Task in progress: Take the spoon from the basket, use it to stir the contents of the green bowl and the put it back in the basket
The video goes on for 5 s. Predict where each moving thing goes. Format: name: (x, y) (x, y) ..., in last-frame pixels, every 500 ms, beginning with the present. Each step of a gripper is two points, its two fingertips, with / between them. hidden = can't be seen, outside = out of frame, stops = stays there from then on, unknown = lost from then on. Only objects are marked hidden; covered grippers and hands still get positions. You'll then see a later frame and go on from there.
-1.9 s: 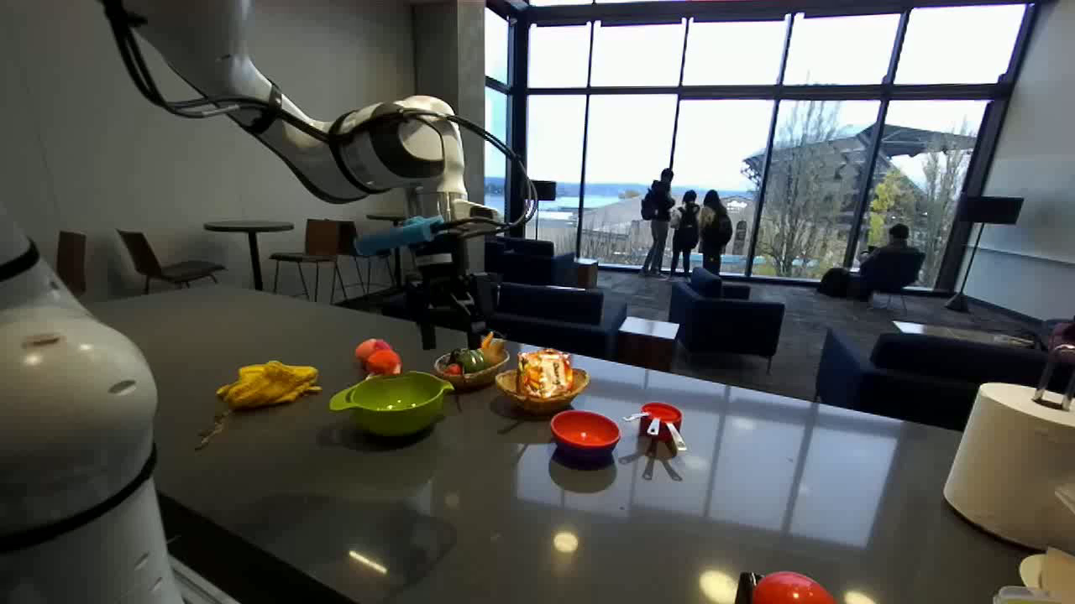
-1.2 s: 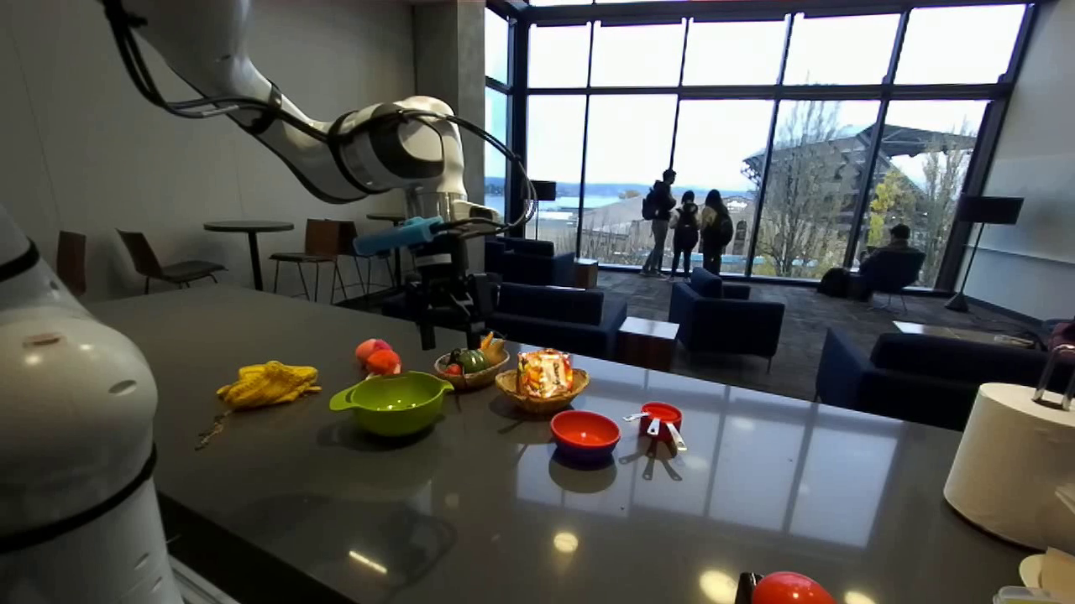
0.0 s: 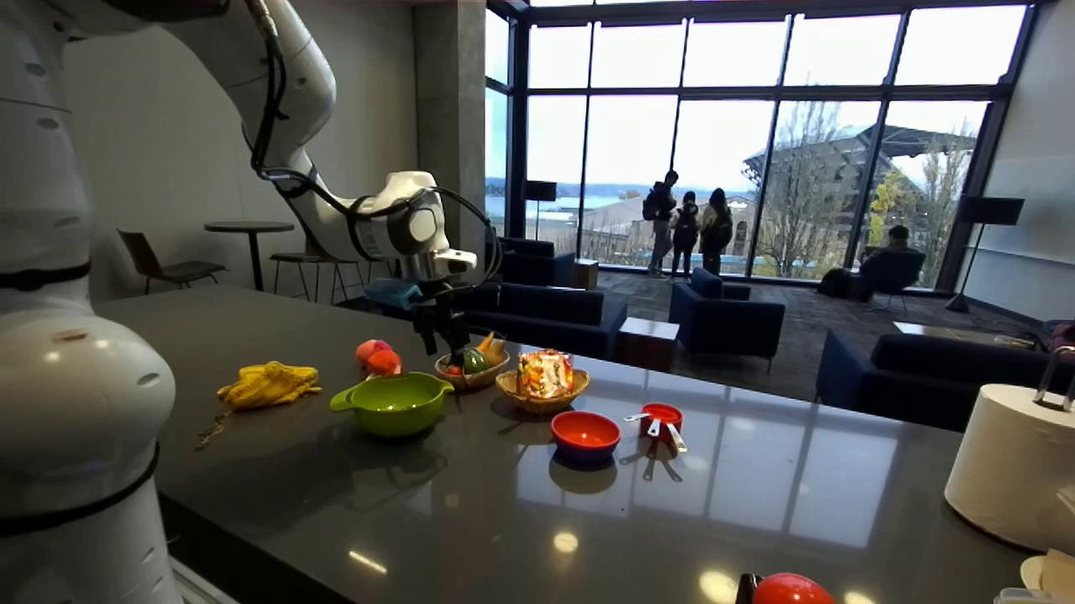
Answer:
black robot gripper: (432, 354)/(460, 364) (466, 373)/(487, 381) (476, 377)/(492, 389) (486, 384)/(498, 398) (494, 388)/(504, 403) (499, 389)/(505, 404) (502, 390)/(505, 405) (505, 391)/(506, 406) (507, 393)/(507, 405) (510, 395)/(512, 402) (513, 393)/(517, 398)

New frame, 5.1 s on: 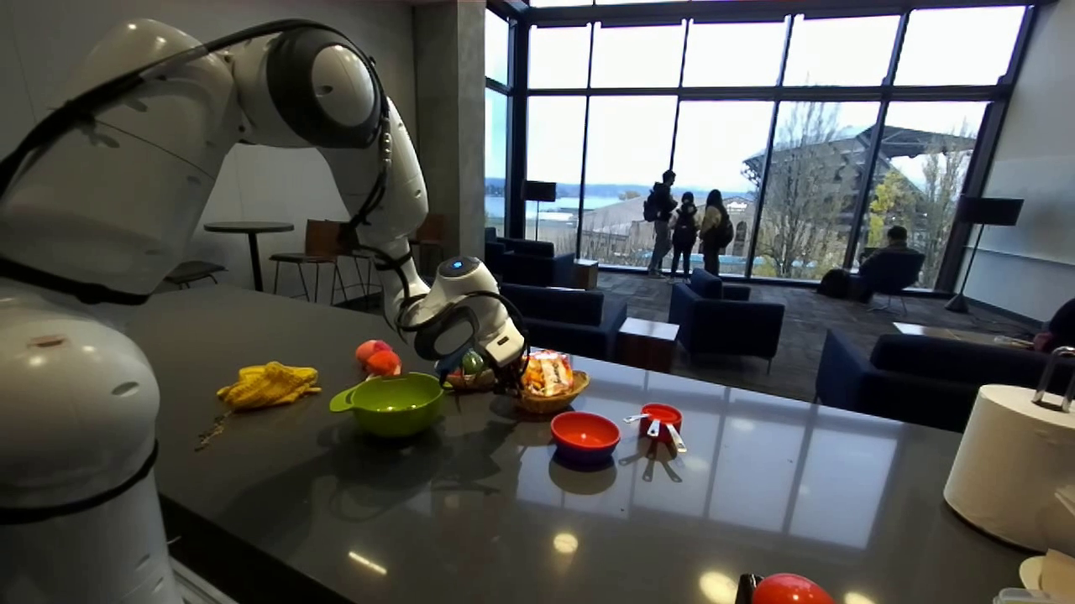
metal spoon: (529, 394) (531, 389) (532, 383) (534, 376) (531, 374) (525, 372) (517, 359) (485, 337) (453, 316) (428, 312) (425, 328)
black robot gripper: (514, 393)/(517, 398) (513, 382)/(518, 387) (516, 372)/(521, 377) (517, 364)/(522, 369) (514, 358)/(519, 363) (507, 353)/(514, 356) (497, 339)/(504, 341) (464, 318)/(471, 318) (431, 297)/(438, 296) (407, 291)/(413, 290) (408, 307)/(414, 305)

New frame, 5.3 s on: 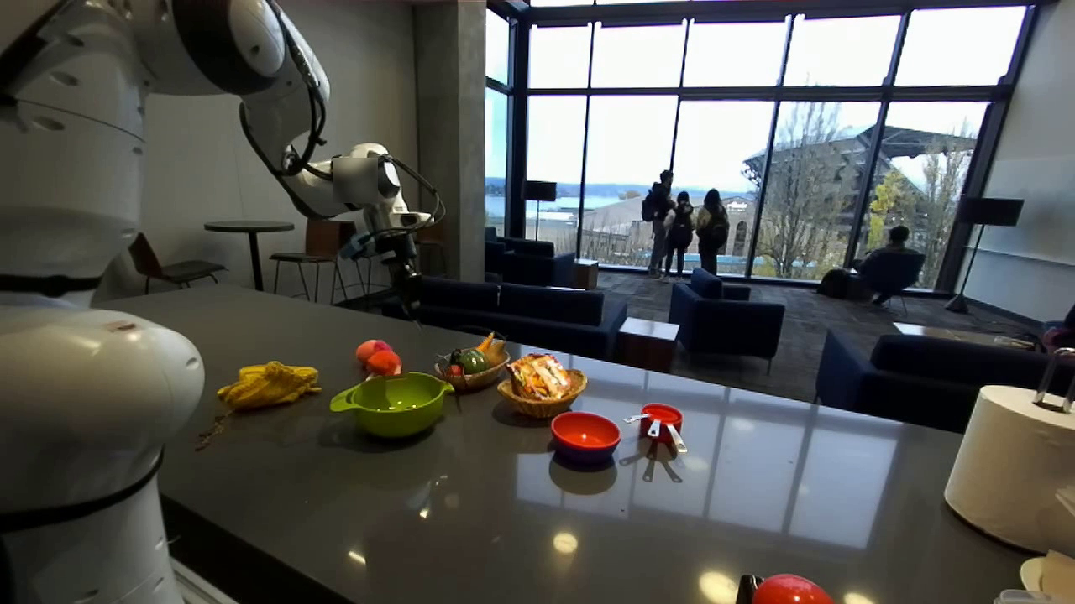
metal spoon: (423, 337) (417, 334) (402, 334) (393, 356) (390, 366) stops
black robot gripper: (408, 315)/(415, 314) (400, 311)/(407, 309) (387, 306)/(394, 304) (381, 327)/(387, 325) (378, 339)/(385, 337) (375, 347)/(382, 345) stops

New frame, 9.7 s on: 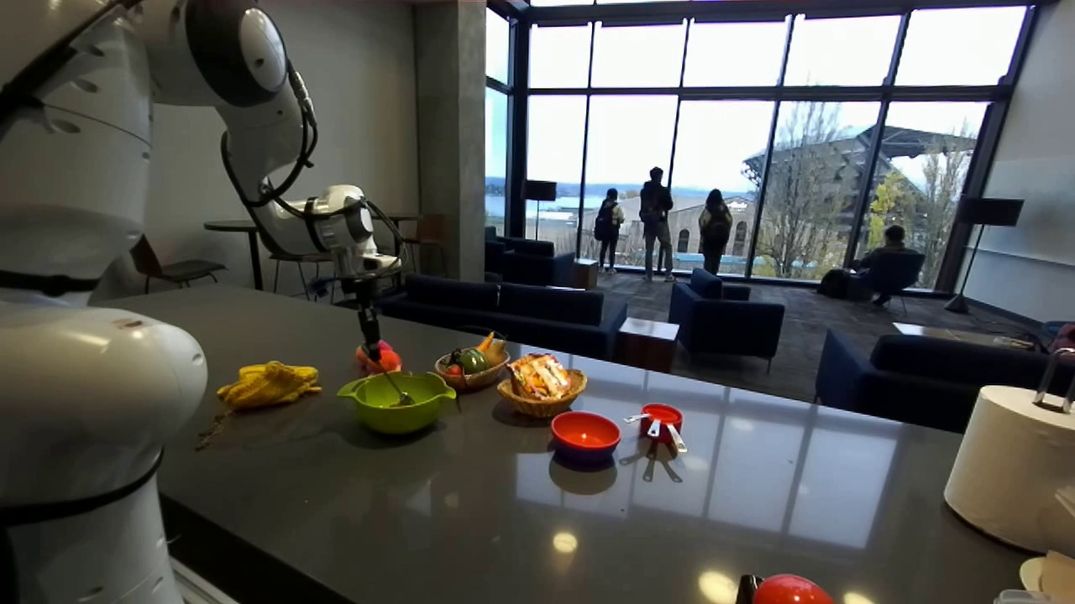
metal spoon: (390, 379) (393, 378) (390, 379) (387, 380) (385, 381) (403, 357) (421, 334) (446, 339) (473, 349) (492, 358) (501, 367)
black robot gripper: (371, 357)/(378, 356) (374, 357)/(381, 356) (371, 358)/(378, 356) (367, 358)/(374, 357) (363, 359)/(370, 357) (380, 337)/(387, 335) (398, 315)/(404, 313) (422, 321)/(429, 318) (448, 330)/(455, 327) (468, 341)/(475, 338) (478, 352)/(485, 349)

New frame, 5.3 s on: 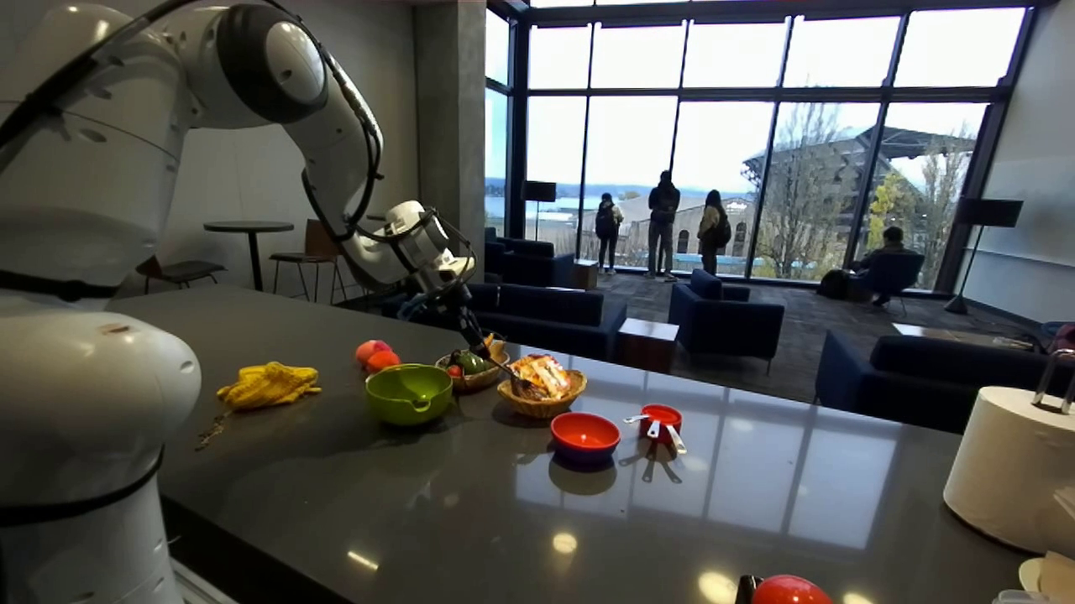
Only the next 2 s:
black robot gripper: (482, 357)/(489, 354) (474, 357)/(492, 356) (465, 357)/(495, 357) (437, 340)/(466, 342) (409, 318)/(430, 322)

